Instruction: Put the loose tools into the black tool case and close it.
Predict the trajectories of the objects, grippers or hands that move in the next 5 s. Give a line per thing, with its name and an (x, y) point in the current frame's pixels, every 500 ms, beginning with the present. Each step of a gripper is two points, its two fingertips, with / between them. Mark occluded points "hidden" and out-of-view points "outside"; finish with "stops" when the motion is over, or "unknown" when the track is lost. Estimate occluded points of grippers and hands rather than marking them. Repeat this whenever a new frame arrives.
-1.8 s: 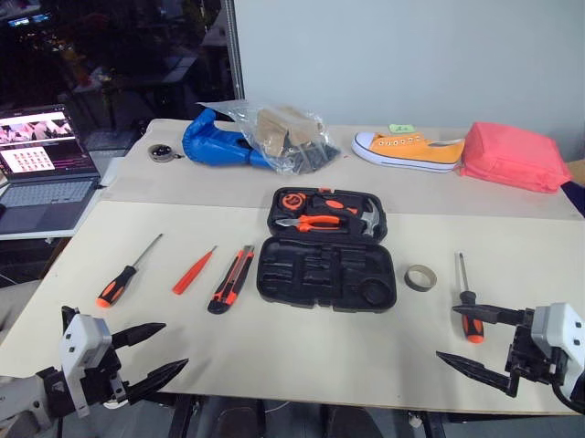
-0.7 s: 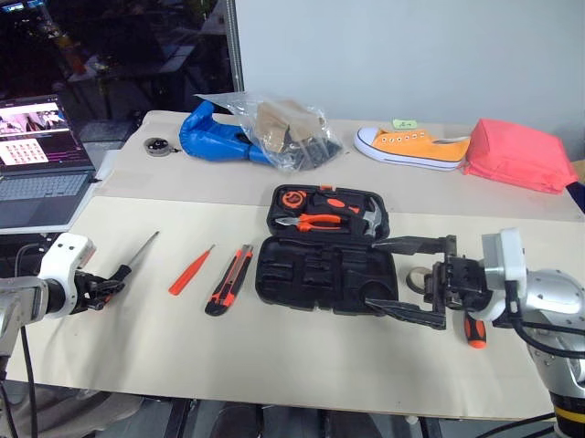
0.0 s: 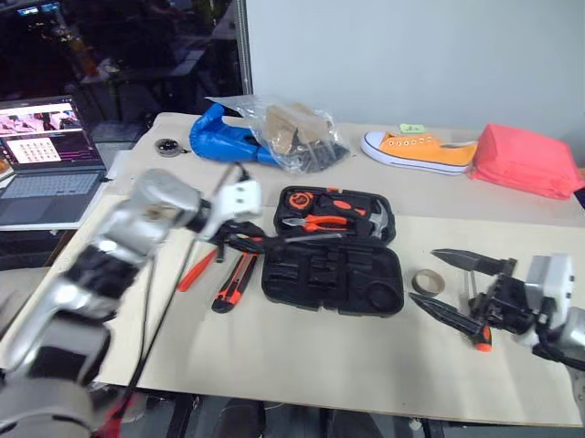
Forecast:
black and orange screwdriver: (290, 242) (300, 246) (304, 246) (308, 245) (307, 248) (299, 251) (306, 251) (307, 250) (309, 250) (304, 248) (302, 246)
black and orange screwdriver: (477, 308) (473, 304) (470, 302) (472, 304) (470, 303) (461, 298) (469, 304) (473, 304) (475, 304) (407, 263) (344, 246)
roll of black tape: (428, 283) (423, 281) (421, 280) (423, 280) (421, 282) (413, 279) (421, 282) (423, 282) (426, 282) (421, 279) (418, 278)
black tool case: (333, 252) (328, 251) (323, 249) (323, 248) (324, 251) (318, 252) (323, 252) (324, 251) (326, 251) (321, 249) (318, 248)
left gripper: (265, 235)/(272, 249) (274, 238)/(276, 250) (275, 236)/(275, 246) (299, 225)/(296, 250) (307, 234)/(305, 254) (296, 244)/(297, 254) (292, 245)/(301, 273) (303, 248)/(314, 298) (315, 244)/(326, 297) (273, 249)/(289, 295) (223, 268)/(244, 311)
right gripper: (431, 252)/(408, 294) (439, 251)/(412, 294) (440, 250)/(411, 293) (438, 244)/(408, 287) (437, 244)/(405, 284) (430, 245)/(401, 285) (461, 257)/(428, 290) (493, 293)/(457, 306) (495, 310)/(472, 316) (421, 263)/(410, 271) (363, 243)/(358, 253)

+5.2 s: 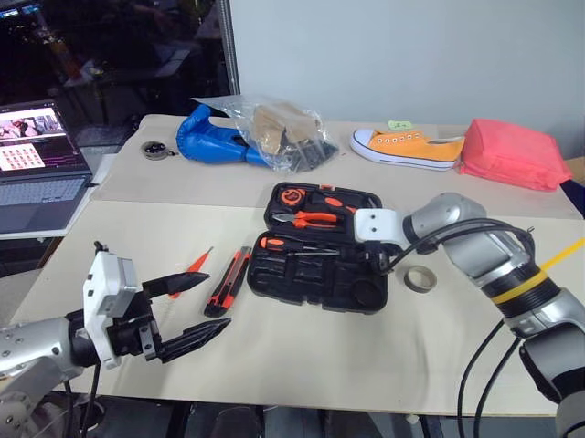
black and orange screwdriver: (334, 255) (333, 254) (316, 256) (322, 256) (328, 255) (333, 255) (331, 257) (331, 260) stops
left gripper: (210, 276)/(231, 319) (210, 276)/(233, 319) (210, 276)/(234, 318) (212, 275)/(235, 318) (214, 274)/(235, 318) (215, 274)/(236, 318) (213, 278)/(235, 322) (213, 279)/(235, 322) (213, 280)/(236, 323) (214, 282)/(237, 325) (181, 276)/(208, 306)
right gripper: (356, 250)/(354, 261) (356, 251)/(352, 262) (337, 254)/(331, 264) (339, 253)/(332, 263) (340, 253)/(334, 262) (341, 253)/(335, 262) (344, 254)/(338, 265) (345, 256)/(338, 266) (341, 254)/(336, 264) (335, 251)/(334, 260) (342, 255)/(338, 281)

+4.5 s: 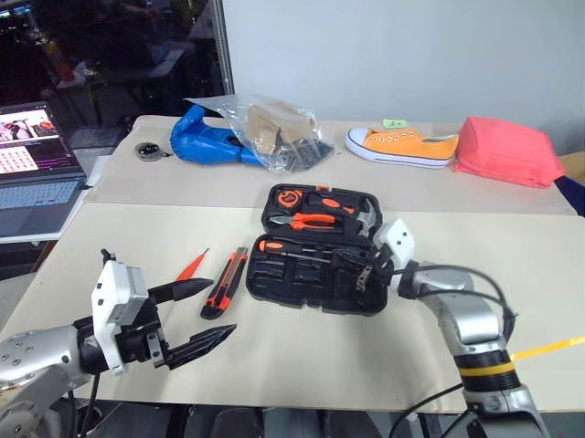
black and orange screwdriver: (331, 262) (333, 263) (335, 264) (335, 265) (343, 266) (336, 266) stops
slim orange tester screwdriver: (186, 274) (188, 273) (190, 273) (190, 272) (288, 250) (292, 259) (293, 264) stops
black tool case: (319, 250) (320, 250) (322, 251) (323, 251) (331, 252) (323, 252) stops
left gripper: (214, 282)/(237, 325) (181, 276)/(208, 306) (148, 269)/(180, 287) (178, 275)/(186, 283) (270, 249)/(273, 262) (277, 254)/(277, 265) (278, 256)/(277, 267) (279, 256)/(278, 267) (280, 256)/(279, 267) (281, 256)/(279, 267) (286, 252)/(284, 262)
right gripper: (335, 251)/(334, 260) (342, 255)/(338, 281) (348, 258)/(343, 302) (358, 255)/(347, 308) (397, 261)/(378, 312) (412, 264)/(391, 313) (418, 265)/(395, 313) (416, 266)/(393, 314) (415, 268)/(391, 315) stops

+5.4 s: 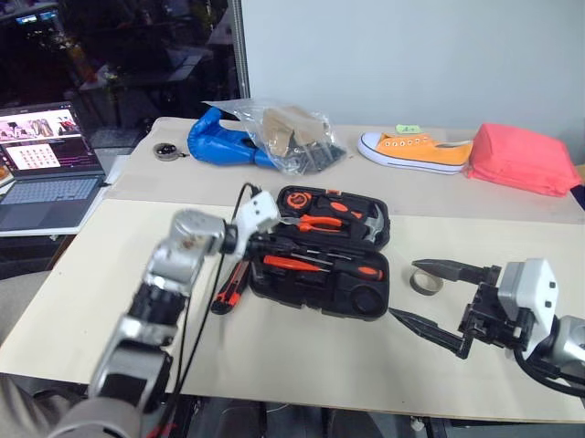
orange and black utility knife: (235, 279) (238, 285) (239, 289) (237, 286) (236, 282) (227, 273) (252, 277) (287, 284) (306, 289) (306, 292) (308, 294)
left gripper: (296, 244)/(294, 250) (300, 259)/(295, 266) (294, 265)/(291, 270) (256, 274)/(262, 286) (218, 284)/(233, 302) (216, 278)/(233, 289) (237, 277)/(249, 290) (266, 278)/(270, 294) (286, 271)/(288, 288) (303, 250)/(303, 265) (298, 279)/(298, 287)
right gripper: (411, 263)/(388, 308) (409, 264)/(388, 311) (402, 263)/(382, 312) (384, 259)/(369, 306) (367, 255)/(356, 299) (374, 252)/(361, 300) (394, 259)/(378, 308) (416, 268)/(397, 318) (424, 269)/(404, 320) (422, 267)/(403, 318) (423, 270)/(407, 321)

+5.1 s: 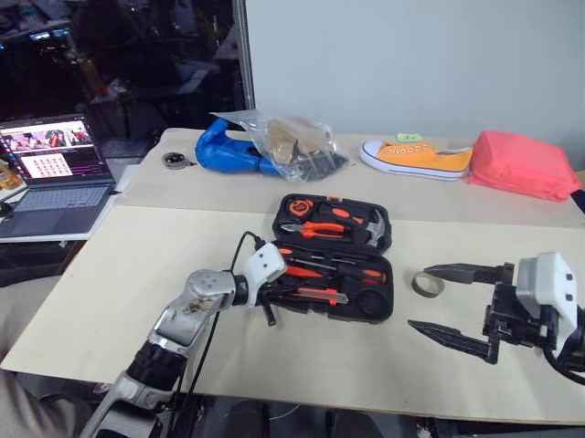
black and orange screwdriver: (314, 256) (310, 254) (311, 254) (311, 254) (309, 254) (310, 254) (311, 255) (308, 255) (307, 255) (302, 249) (300, 244)
black and orange screwdriver: (340, 269) (338, 268) (340, 267) (339, 267) (337, 267) (338, 268) (340, 270) (337, 270) (336, 269) (329, 262) (323, 258)
slim orange tester screwdriver: (298, 271) (295, 270) (296, 271) (295, 271) (293, 270) (294, 270) (295, 271) (293, 271) (291, 271) (286, 264) (282, 257)
orange and black utility knife: (308, 295) (306, 294) (308, 294) (307, 293) (305, 293) (306, 294) (305, 295) (304, 294) (302, 295) (297, 287) (287, 280)
roll of black tape: (428, 285) (426, 283) (427, 284) (409, 286) (378, 294) (374, 301) (371, 307) (368, 307) (367, 307) (361, 297) (350, 294)
black tool case: (328, 258) (325, 257) (327, 256) (326, 256) (324, 255) (325, 256) (326, 258) (324, 257) (322, 257) (317, 245) (314, 239)
left gripper: (297, 285)/(297, 292) (300, 257)/(307, 282) (300, 254)/(312, 298) (280, 261)/(290, 309) (248, 274)/(251, 326) (255, 275)/(259, 325) (250, 228)/(263, 262) (254, 205)/(271, 222) (270, 210)/(274, 222) (266, 203)/(264, 222) (254, 203)/(261, 218)
right gripper: (423, 270)/(408, 321) (437, 277)/(420, 306) (427, 278)/(416, 293) (406, 284)/(399, 294) (379, 295)/(370, 306) (376, 303)/(368, 314) (363, 273)/(363, 291) (371, 231)/(368, 246) (380, 226)/(379, 235) (381, 214)/(379, 224) (388, 230)/(386, 235)

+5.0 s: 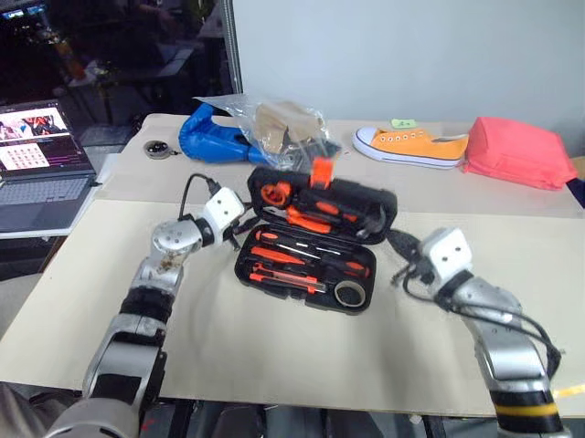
black tool case: (314, 239) (304, 277) (303, 268) (307, 251) (307, 247) (303, 248) stops
left gripper: (254, 203)/(261, 218) (186, 247)/(198, 274) (208, 265)/(216, 297) (244, 260)/(254, 290) (277, 253)/(285, 279) (275, 257)/(282, 285) (275, 256)/(280, 283) stops
right gripper: (388, 230)/(386, 235) (423, 301)/(416, 317) (366, 312)/(364, 315) (360, 283)/(358, 287) (352, 275)/(350, 279) (321, 266)/(318, 271) (327, 281)/(315, 288) (333, 283)/(312, 291) (317, 280)/(301, 284) (311, 277)/(303, 283) (315, 281)/(307, 287)

